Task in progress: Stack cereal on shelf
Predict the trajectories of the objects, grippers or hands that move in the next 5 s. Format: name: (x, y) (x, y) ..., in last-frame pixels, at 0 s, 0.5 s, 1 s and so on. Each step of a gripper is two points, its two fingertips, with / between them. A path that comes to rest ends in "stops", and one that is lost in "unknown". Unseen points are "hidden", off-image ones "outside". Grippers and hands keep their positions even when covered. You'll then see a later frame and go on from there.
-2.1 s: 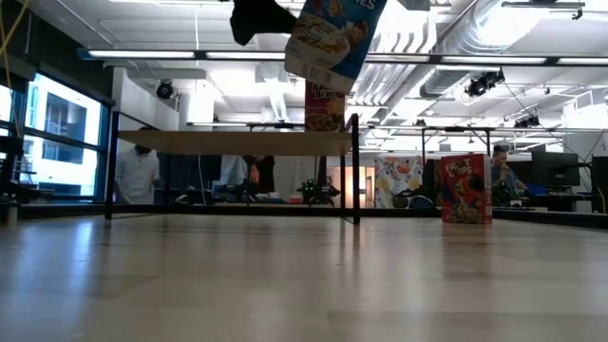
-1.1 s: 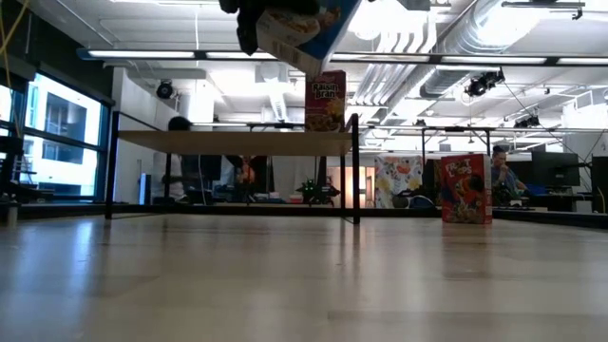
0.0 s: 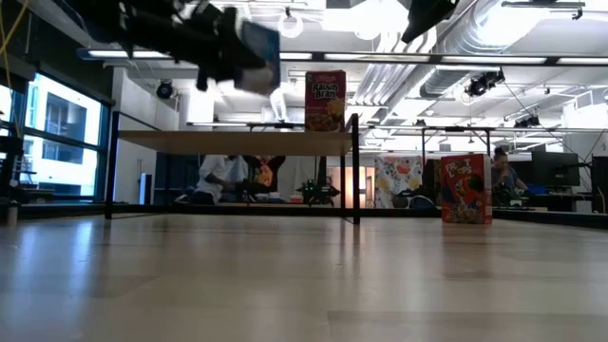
blue Rice Krispies box: (257, 58) (271, 96) (271, 101) stops
robot's left gripper: (261, 74)/(266, 67) (271, 113)/(279, 108) (272, 120)/(281, 115) (269, 121)/(283, 114) (255, 111)/(269, 106) (256, 108)/(270, 103) (249, 101)/(263, 97) (244, 93)/(257, 83) (264, 84)/(265, 84) (271, 95)/(271, 95) (263, 100)/(263, 100)
robot's right gripper: (411, 22)/(406, 41) (395, 16)/(398, 37) (391, 15)/(395, 36) (391, 16)/(395, 36) (386, 14)/(391, 33) (384, 13)/(389, 33) (384, 13)/(389, 33) (384, 13)/(389, 33) (381, 17)/(389, 33) stops

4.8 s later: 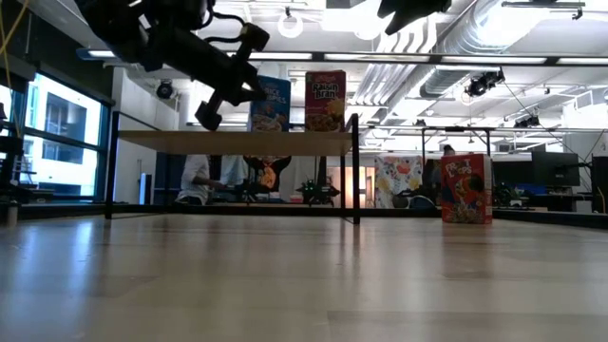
robot's left gripper: (266, 97)/(266, 97) (259, 103)/(259, 103) (264, 104)/(264, 104) (261, 113)/(261, 113) (255, 118)/(255, 118) (252, 121)/(252, 121) (248, 62)/(248, 62) (150, 6)/outside outside (141, 8)/outside (152, 17)/outside
robot's right gripper: (381, 17)/(388, 33) (378, 15)/(386, 31) (378, 15)/(386, 31) (375, 13)/(384, 29) (374, 12)/(383, 29) (373, 11)/(382, 28) (373, 11)/(381, 27) (373, 11)/(382, 28) (403, 62)/(423, 72) (448, 130)/(463, 131) (449, 159)/(460, 157)

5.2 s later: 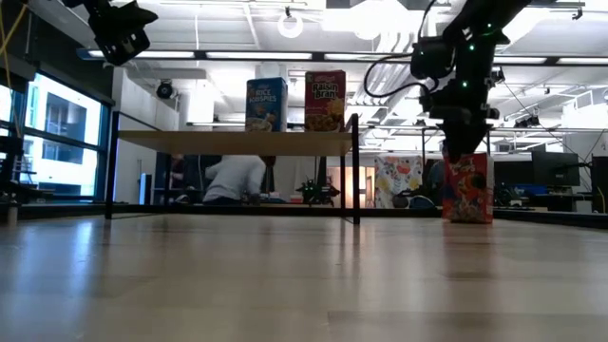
red Froot Loops box: (467, 188) (460, 189) (459, 189) (458, 189) (458, 189) (458, 189) (458, 189) (460, 184) (461, 142) (426, 70) (367, 48)
robot's left gripper: (154, 18)/outside (156, 21)/outside (157, 21)/outside (157, 22)/outside (156, 23)/outside (158, 26)/outside (157, 28)/outside (156, 31)/outside outside (241, 35)/outside (293, 56)/(294, 9)
robot's right gripper: (453, 164)/(465, 161) (446, 162)/(456, 161) (435, 150)/(448, 151) (442, 152)/(454, 153) (447, 154)/(458, 156) (447, 164)/(459, 166) (449, 183)/(459, 183) (457, 182)/(462, 183) (469, 140)/(473, 149) (428, 41)/(427, 65) (370, 22)/(370, 52)

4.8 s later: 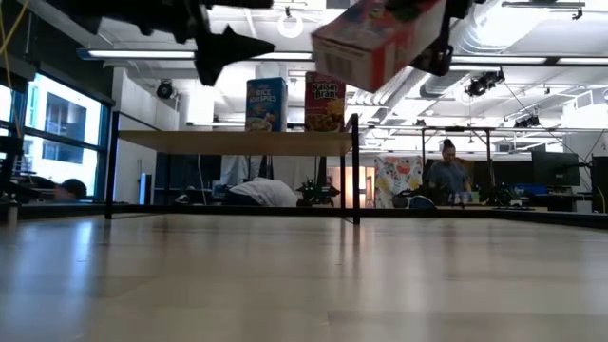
red Froot Loops box: (379, 38) (348, 63) (335, 53) (327, 39) (321, 45) (236, 21) (210, 28) (204, 78) (202, 104) stops
robot's left gripper: (274, 48)/(273, 6) (313, 65)/(315, 12) (316, 76)/(321, 22) (314, 72)/(317, 22) (305, 65)/(305, 32) (227, 32)/(229, 11) (203, 34)/(209, 23) (198, 87)/(204, 77) (196, 112)/(205, 105) stops
robot's right gripper: (394, 14)/(392, 44) (354, 41)/(354, 69) (352, 12)/(349, 45) (347, 9)/(344, 41) outside/(357, 43) outside/(411, 48) (403, 10)/(403, 47) (392, 20)/(396, 54) (389, 24)/(395, 56) stops

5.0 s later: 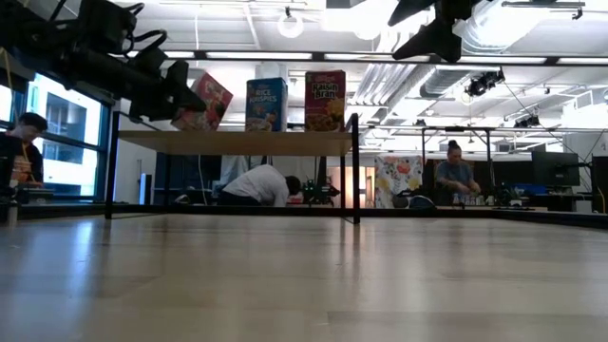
red Froot Loops box: (202, 105) (184, 102) (184, 102) stops
robot's left gripper: (194, 116)/(207, 107) (183, 114)/(198, 104) (175, 104)/(190, 93) (170, 98)/(185, 88) (154, 100)/(167, 83) (172, 83)/(172, 83) (177, 83)/(177, 83) (185, 87)/(185, 87) (179, 91)/(179, 91) (170, 98)/(170, 98) (180, 85)/(180, 85)
robot's right gripper: (389, 25)/(394, 56) (388, 26)/(394, 57) (388, 26)/(394, 57) (387, 28)/(394, 58) (387, 28)/(394, 58) (386, 34)/(393, 61) stops

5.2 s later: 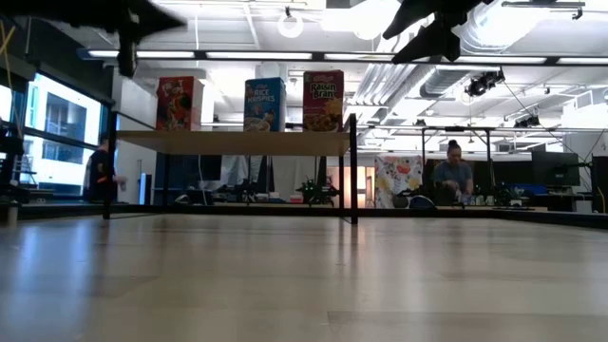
robot's left gripper: (189, 27)/(189, 27) outside outside outside (36, 69)/outside outside outside outside outside outside outside

